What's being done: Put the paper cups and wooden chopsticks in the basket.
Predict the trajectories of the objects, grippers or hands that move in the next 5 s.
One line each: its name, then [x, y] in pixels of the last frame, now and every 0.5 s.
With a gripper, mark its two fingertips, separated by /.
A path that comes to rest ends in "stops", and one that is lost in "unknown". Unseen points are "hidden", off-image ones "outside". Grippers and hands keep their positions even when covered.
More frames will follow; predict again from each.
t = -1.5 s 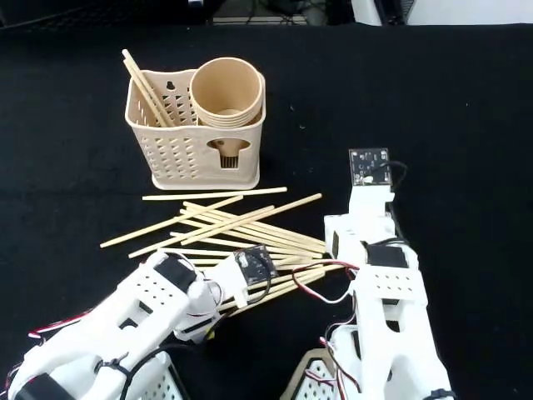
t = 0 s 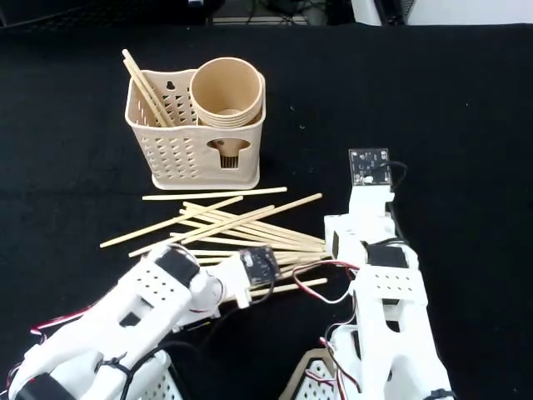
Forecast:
left gripper: [219, 313]/[210, 293] [218, 311]/[210, 295] [216, 309]/[210, 296] [215, 310]/[209, 297] [215, 323]/[204, 298] [215, 321]/[204, 297] [216, 317]/[205, 295] [217, 313]/[207, 292] [217, 318]/[207, 295] [217, 325]/[207, 299] [215, 315]/[209, 302]

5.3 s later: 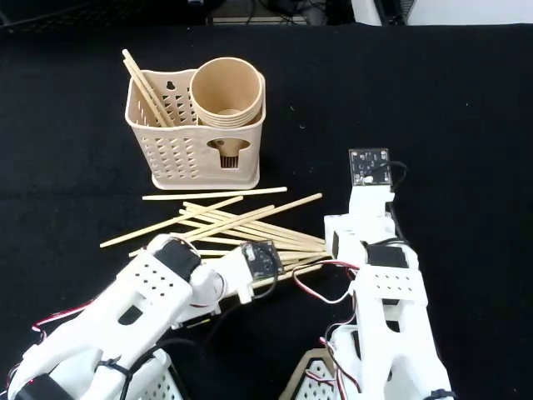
wooden chopstick: [248, 288] [255, 259] [227, 160] [145, 68] [143, 65] [142, 64] [142, 65] [159, 90] [170, 106] stops
wooden chopstick: [247, 286] [253, 256] [226, 157] [143, 68] [141, 65] [141, 64] [141, 65] [146, 91] [148, 108] stops
left gripper: [215, 308]/[212, 300] [208, 288]/[205, 280] [192, 208]/[185, 205] [150, 122]/[140, 123] [152, 91]/[141, 93] [153, 81]/[142, 84] [153, 84]/[142, 86] [155, 83]/[144, 85] [143, 66]/[130, 68] [98, 94]/[83, 97] [93, 214]/[83, 215]
right gripper: [355, 243]/[365, 243] [376, 242]/[386, 244] [386, 240]/[396, 243] [381, 240]/[391, 243] [374, 241]/[384, 244] [371, 242]/[381, 244] [371, 242]/[381, 244] [371, 242]/[381, 244] [371, 242]/[381, 244] [358, 244]/[367, 244] [298, 261]/[304, 253]

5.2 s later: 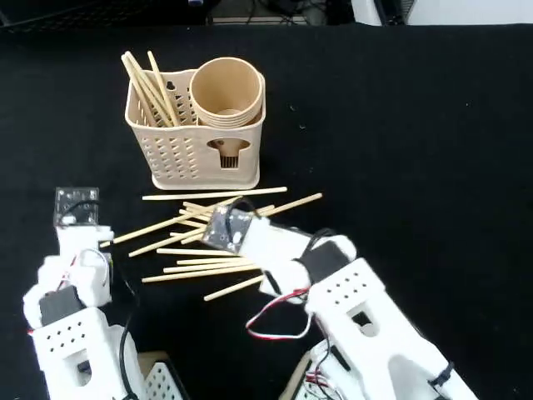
wooden chopstick: [235, 253] [235, 253] [235, 253] [235, 252] [235, 248] [235, 243] stops
wooden chopstick: [254, 258] [254, 258] [254, 259] [254, 261] [254, 256] [254, 249] stops
wooden chopstick: [242, 264] [242, 264] [242, 265] [242, 266] [243, 261] [245, 250] stops
wooden chopstick: [220, 271] [220, 271] [220, 271] [221, 272] [220, 268] [219, 263] [218, 267] [215, 273] [213, 237] [183, 167] [145, 91]
wooden chopstick: [277, 273] [277, 273] [271, 276] [261, 280] [257, 281] [256, 280] [258, 280] [258, 282] [253, 249] [216, 185] [170, 116]
left gripper: [92, 262]/[83, 262] [98, 271]/[90, 271] stops
right gripper: [274, 268]/[279, 257] [254, 290]/[260, 266] [242, 290]/[248, 267] [234, 281]/[238, 267] [228, 277]/[232, 263] [226, 275]/[229, 259] [227, 276]/[229, 268] [228, 277]/[230, 270] [231, 245]/[233, 238] [196, 177]/[200, 171] [153, 102]/[158, 96]

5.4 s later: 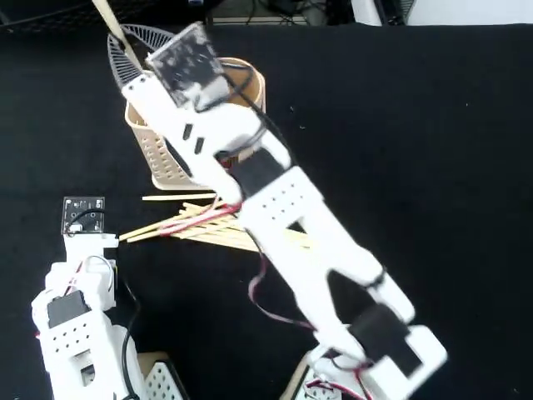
wooden chopstick: [202, 223] [202, 223] [202, 223] [202, 223] [202, 223] [202, 223] [199, 220] [198, 210] stops
wooden chopstick: [252, 217] [252, 217] [252, 217] [252, 217] [252, 217] [252, 217] [251, 215] [251, 209] stops
wooden chopstick: [258, 228] [258, 228] [258, 228] [258, 228] [258, 228] [258, 228] [256, 235] [259, 241] [266, 237] stops
wooden chopstick: [252, 232] [252, 232] [252, 232] [252, 232] [252, 232] [252, 232] [249, 237] [248, 242] stops
wooden chopstick: [242, 235] [242, 235] [242, 235] [242, 235] [242, 235] [242, 235] [238, 239] [237, 242] stops
wooden chopstick: [247, 240] [247, 240] [247, 240] [247, 240] [247, 240] [247, 240] [245, 243] [245, 247] [245, 251] stops
wooden chopstick: [235, 242] [235, 242] [235, 242] [235, 242] [235, 242] [235, 242] [237, 243] [239, 246] [245, 252] [248, 255] [251, 259]
wooden chopstick: [254, 248] [254, 248] [254, 248] [254, 248] [254, 248] [254, 248] [253, 248] [253, 251] [253, 257] [253, 262] [252, 268]
wooden chopstick: [246, 248] [246, 248] [246, 248] [246, 248] [246, 248] [246, 248] [244, 250] [252, 251] [257, 262] [255, 281] [252, 309]
wooden chopstick: [116, 30] [137, 55] [157, 107] stops
wooden chopstick: [133, 60] [152, 86] [162, 107] stops
right gripper: [117, 42]/[124, 37] [147, 82]/[155, 78] [155, 75]/[167, 79] [231, 185]/[239, 175] [277, 250]/[285, 236] [275, 267]/[286, 240] [272, 261]/[282, 239] [273, 259]/[279, 244] [281, 271]/[288, 253] [273, 283]/[281, 262] [261, 298]/[270, 274]

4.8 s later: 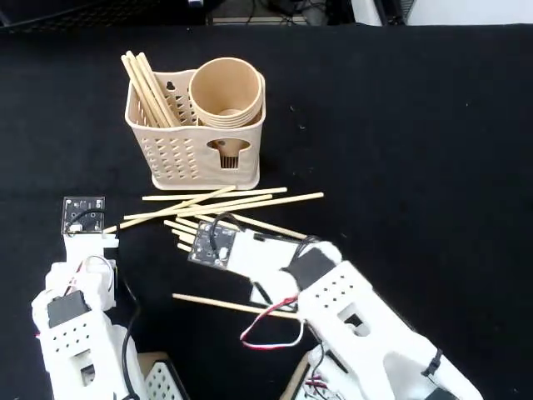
wooden chopstick: [251, 259] [251, 260] [244, 273] [242, 277] [224, 251] [202, 219] [180, 186] [131, 72] [133, 69] [147, 94] [154, 111]
wooden chopstick: [252, 267] [252, 268] [246, 280] [243, 283] [225, 258] [202, 225] [180, 193] [126, 77] [133, 70] [154, 91] [170, 104]
right gripper: [261, 298]/[270, 274] [260, 300]/[270, 273] [255, 291]/[261, 276] [252, 286]/[255, 277] [240, 263]/[243, 254] [225, 234]/[229, 225] [210, 205]/[214, 196] [144, 95]/[156, 84] [135, 80]/[152, 70] [141, 89]/[160, 80] [154, 96]/[178, 88]

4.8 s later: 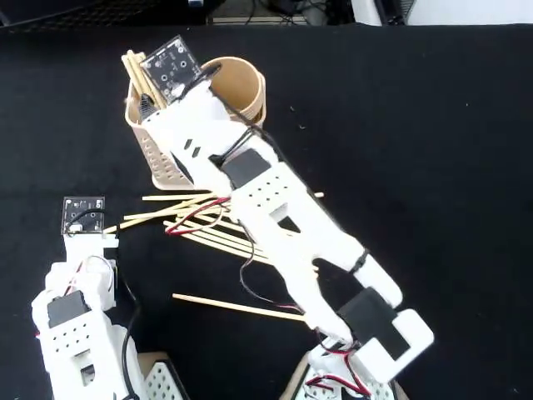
wooden chopstick: [247, 243] [247, 243] [247, 243] [247, 243] [247, 243] [247, 243] [247, 243] [246, 246] [242, 260] stops
wooden chopstick: [236, 246] [236, 246] [236, 246] [236, 246] [236, 246] [236, 246] [236, 246] [236, 248] [231, 259] stops
wooden chopstick: [245, 253] [245, 253] [245, 253] [245, 253] [245, 253] [245, 253] [245, 253] [244, 255] [237, 264] [237, 267] [240, 271]
wooden chopstick: [252, 309] [252, 309] [252, 309] [253, 307] [256, 296] [259, 284] [261, 279] [261, 283] [259, 287] stops
right gripper: [144, 94]/[165, 86] [180, 131]/[203, 120] [243, 274]/[252, 253] [252, 320]/[257, 295] [256, 305]/[262, 281] [259, 290]/[268, 267] [261, 283]/[271, 258] [258, 282]/[268, 257] [255, 273]/[260, 260] [257, 275]/[263, 261] [261, 282]/[270, 262]

